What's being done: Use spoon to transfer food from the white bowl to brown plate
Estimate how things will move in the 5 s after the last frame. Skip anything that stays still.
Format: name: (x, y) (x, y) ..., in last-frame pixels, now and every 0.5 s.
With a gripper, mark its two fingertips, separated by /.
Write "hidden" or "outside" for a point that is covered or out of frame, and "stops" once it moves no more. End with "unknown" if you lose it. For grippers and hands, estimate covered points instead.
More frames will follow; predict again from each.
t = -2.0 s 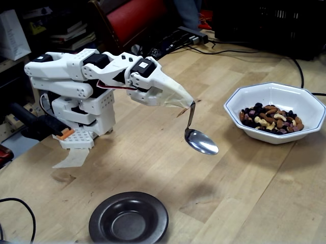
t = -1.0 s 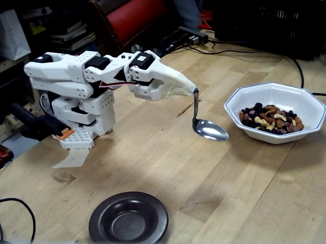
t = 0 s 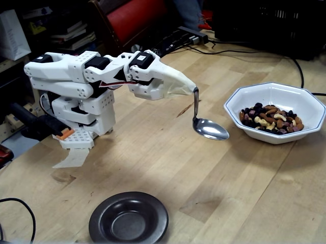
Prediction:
bent metal spoon: (205, 121) (215, 108) (224, 95) (220, 109) (214, 130) (229, 123) (250, 108) (255, 88) (242, 98) (236, 102) (249, 105)
white taped gripper: (196, 86)/(192, 93) (204, 70)/(201, 77) (213, 55)/(209, 61) (214, 70)/(210, 76) (213, 93)/(209, 98) (227, 85)/(224, 90) (246, 71)/(243, 76) (246, 53)/(244, 58) (237, 67)/(234, 72) (233, 73)/(230, 78) (246, 74)/(243, 79)

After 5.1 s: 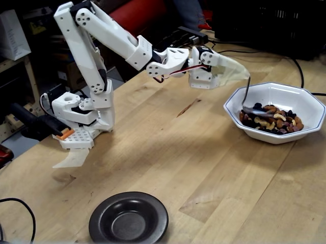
bent metal spoon: (253, 105) (259, 110) (266, 115) (273, 120) (269, 122) (265, 124) (261, 125) (264, 128) (269, 136) (267, 138) (265, 131)
white octagonal bowl: (275, 112) (275, 112) (275, 112) (275, 112) (275, 113) (274, 113) (274, 114) (275, 117) (279, 124) (280, 128) (280, 128)
portion of nuts and raisins: (264, 124) (264, 124) (264, 124) (264, 124) (265, 124) (265, 125) (265, 126) (266, 129) (270, 137) (270, 139) (270, 132)
white taped gripper: (250, 75)/(246, 79) (256, 78)/(252, 83) (262, 82)/(259, 87) (268, 85)/(265, 91) (265, 88)/(261, 94) (261, 91)/(258, 96) (257, 94)/(254, 99) (260, 97)/(257, 102) (266, 104)/(262, 109) (263, 107)/(260, 112) (260, 100)/(257, 104)

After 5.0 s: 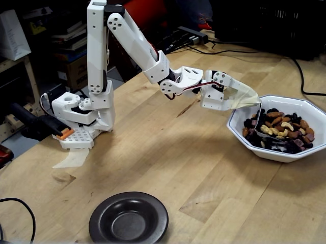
bent metal spoon: (265, 131) (267, 128) (268, 127) (271, 126) (278, 118) (286, 101) (269, 135) (246, 169) (215, 190) (180, 204) (152, 215)
portion of nuts and raisins: (270, 132) (272, 130) (273, 130) (277, 130) (285, 123) (293, 106) (275, 141) (251, 176) (220, 199) (185, 214) (156, 227)
white taped gripper: (260, 100)/(257, 104) (262, 96)/(259, 101) (264, 95)/(260, 100) (267, 95)/(263, 100) (270, 85)/(266, 91) (272, 67)/(268, 73) (257, 96)/(252, 102) (237, 127)/(232, 133) (208, 147)/(203, 151) (175, 160)/(170, 164) (148, 172)/(144, 175)

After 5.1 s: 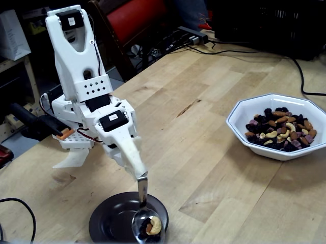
bent metal spoon: (147, 218) (130, 212) (123, 195) (117, 192) (110, 193) (107, 204) (109, 210) (110, 215) (108, 219) (110, 218) (110, 216)
portion of nuts and raisins: (150, 229) (133, 222) (128, 205) (120, 202) (111, 203) (108, 215) (110, 221) (111, 225) (114, 233) (126, 231) (134, 228)
white taped gripper: (143, 174)/(139, 177) (125, 167)/(122, 170) (117, 147)/(115, 151) (115, 143)/(112, 147) (114, 143)/(111, 146) (116, 157)/(113, 160) (118, 166)/(114, 168) (119, 173)/(115, 174) (121, 181)/(116, 182) (127, 180)/(122, 180) (130, 178)/(125, 179)

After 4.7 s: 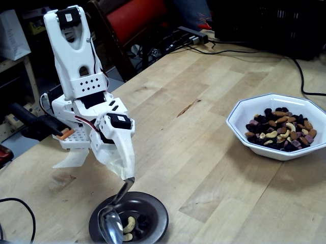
bent metal spoon: (113, 217) (108, 216) (108, 216) (136, 203) (198, 182) (236, 158) (242, 120) (228, 91) (212, 106) (198, 120) (196, 120)
white taped gripper: (130, 178)/(125, 179) (130, 177)/(125, 178) (130, 177)/(125, 178) (155, 160)/(149, 162) (208, 137)/(203, 141) (239, 116)/(235, 121) (236, 81)/(232, 86) (217, 52)/(213, 59) (202, 67)/(198, 74) (188, 80)/(185, 87) (184, 80)/(180, 87)

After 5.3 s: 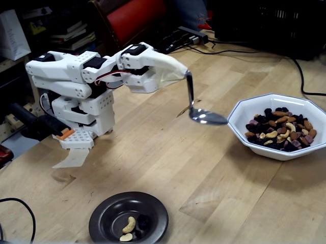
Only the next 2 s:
bent metal spoon: (202, 109) (209, 103) (208, 113) (205, 123) (205, 123)
white taped gripper: (187, 71)/(184, 77) (195, 66)/(191, 73) (196, 75)/(193, 82) (197, 86)/(194, 92) (197, 87)/(194, 93)

